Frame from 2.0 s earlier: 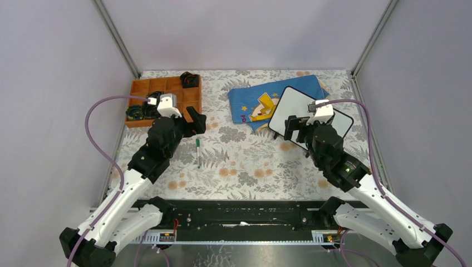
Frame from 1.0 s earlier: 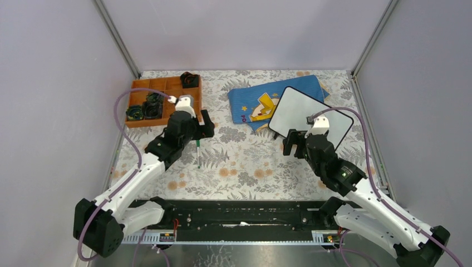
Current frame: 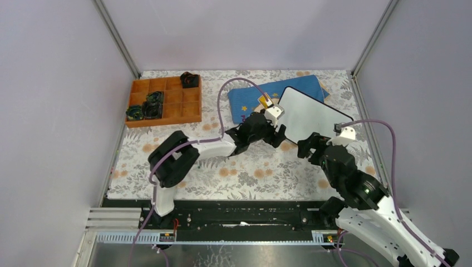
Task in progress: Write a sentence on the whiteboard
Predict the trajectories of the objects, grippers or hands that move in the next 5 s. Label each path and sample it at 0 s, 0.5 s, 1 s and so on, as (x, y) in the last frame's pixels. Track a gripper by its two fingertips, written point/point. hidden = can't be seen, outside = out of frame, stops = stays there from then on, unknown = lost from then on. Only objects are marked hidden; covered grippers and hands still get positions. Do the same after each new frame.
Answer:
small whiteboard: (310, 122) (310, 122) (310, 122) (310, 122) (304, 123) (291, 127) (269, 124) (255, 122) stops
blue cartoon cloth: (277, 101) (277, 101) (277, 101) (277, 101) (277, 101) (276, 100) (270, 100) stops
robot's left gripper: (272, 126)/(284, 135) (270, 128)/(280, 135) (269, 133)/(277, 138) (274, 132)/(278, 134) (270, 135)/(272, 135) (257, 142)/(258, 143) (235, 148)/(237, 148) (233, 149)/(235, 149) (231, 150)/(238, 150) (218, 151)/(233, 150) (201, 135)/(218, 131)
robot's right gripper: (299, 141)/(318, 146) (304, 138)/(325, 141) (306, 138)/(327, 142) (308, 138)/(329, 142) (309, 139)/(330, 142) (309, 139)/(329, 143) (301, 140)/(321, 144) (299, 141)/(319, 145) (299, 141)/(319, 145) (299, 141)/(319, 145) (283, 148)/(304, 150)

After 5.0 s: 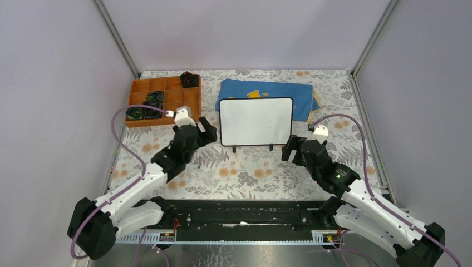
robot's left gripper: (200, 134)/(216, 129) (210, 132)/(222, 129) (226, 151)/(239, 151) (229, 148)/(239, 148) (234, 148)/(237, 148) stops
robot's right gripper: (283, 148)/(303, 150) (291, 136)/(306, 143) (292, 131)/(309, 140) (294, 128)/(310, 138) (295, 126)/(310, 136) (308, 123)/(314, 129) (304, 123)/(304, 123) (295, 121)/(295, 121) (291, 121)/(291, 121) (289, 122)/(289, 122) (299, 115)/(308, 122)

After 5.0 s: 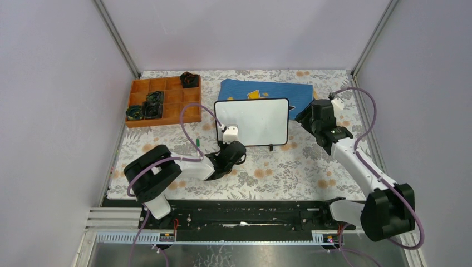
small whiteboard: (251, 122) (263, 133) (268, 131) (268, 128) stops
robot's left gripper: (234, 149)/(236, 149) (241, 158)/(243, 158) (245, 155)/(246, 155) (247, 151)/(249, 151) (231, 158)/(246, 158) (205, 151)/(226, 150) (187, 140)/(205, 134) (183, 139)/(200, 132) (191, 147)/(207, 143) (194, 150)/(204, 148) (194, 148)/(199, 147)
robot's right gripper: (298, 115)/(307, 123) (306, 119)/(316, 126) (309, 121)/(319, 128) (311, 120)/(322, 127) (311, 118)/(323, 126) (303, 123)/(315, 126) (281, 129)/(293, 129) (277, 136)/(295, 135) (279, 142)/(296, 140) stops

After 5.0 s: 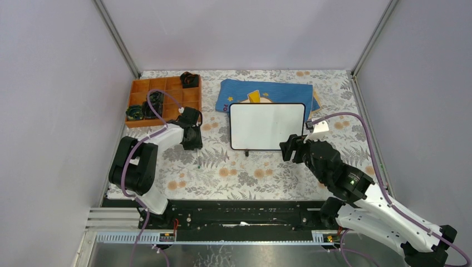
white marker pen: (198, 155) (196, 155) (194, 145) (214, 140) (223, 140) (226, 140) (230, 143) (236, 148) (237, 152) stops
green marker cap: hidden hidden hidden (214, 124) (219, 123) (221, 122) (225, 126) (231, 131) (230, 136) stops
robot's left gripper: (194, 148)/(199, 147) (196, 148)/(196, 148) (194, 138)/(194, 138) (214, 131)/(214, 131) (224, 130)/(224, 130) (225, 130)/(225, 130) (227, 131)/(227, 131) (226, 132)/(228, 139) (231, 135)/(231, 143) (233, 136)/(234, 140) (235, 139)/(235, 140)
robot's right gripper: (280, 143)/(297, 141) (280, 143)/(296, 140) (278, 144)/(294, 141) (252, 150)/(265, 141) (233, 145)/(242, 138) (225, 140)/(230, 136) (223, 140)/(223, 140) (233, 147)/(233, 147) (233, 151)/(234, 151) stops

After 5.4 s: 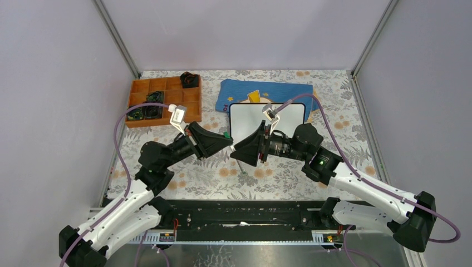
white marker pen: (235, 154) (235, 155) (237, 156) (242, 160) (258, 158) (274, 155) (279, 156) (278, 157) (277, 157) (270, 156) (260, 157)
green marker cap: (227, 137) (226, 138) (222, 135) (215, 128) hidden hidden hidden (212, 163) stops
robot's left gripper: (234, 140)/(234, 140) (233, 139)/(233, 139) (230, 139)/(230, 139) (227, 135)/(227, 135) (211, 123)/(211, 123) (209, 155)/(209, 155) (210, 166)/(210, 166) (209, 165)/(215, 164) (206, 163)/(218, 160) (211, 128)/(224, 128) (233, 137)/(237, 145)
robot's right gripper: (231, 154)/(234, 146) (230, 150)/(230, 150) (231, 150)/(231, 150) (235, 153)/(235, 153) (252, 154)/(252, 154) (273, 150)/(273, 150) (276, 152)/(276, 152) (275, 152)/(275, 152) (274, 152)/(274, 152) (267, 153)/(267, 153) (247, 152)/(247, 152)

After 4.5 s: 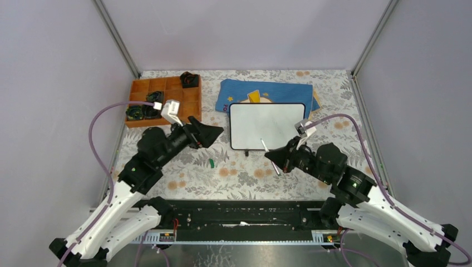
white marker pen: (270, 156) (259, 157) (248, 157) (245, 157) (243, 153) (239, 146) (238, 144) (242, 148) (247, 163) stops
robot's left gripper: (211, 128)/(224, 129) (234, 137)/(237, 146) (239, 142)/(240, 147) (242, 146)/(242, 148) (241, 145)/(241, 145) (234, 136)/(234, 136) (233, 135)/(233, 137) (237, 142)/(236, 151) (240, 151)/(238, 158) (240, 154)/(238, 162) (239, 157)/(238, 162)
robot's right gripper: (266, 153)/(266, 153) (246, 152)/(246, 152) (241, 153)/(241, 153) (240, 154)/(240, 154) (239, 156)/(242, 150) (240, 152)/(242, 148) (241, 149)/(241, 148) (247, 153)/(248, 153) (248, 166)/(248, 166) stops

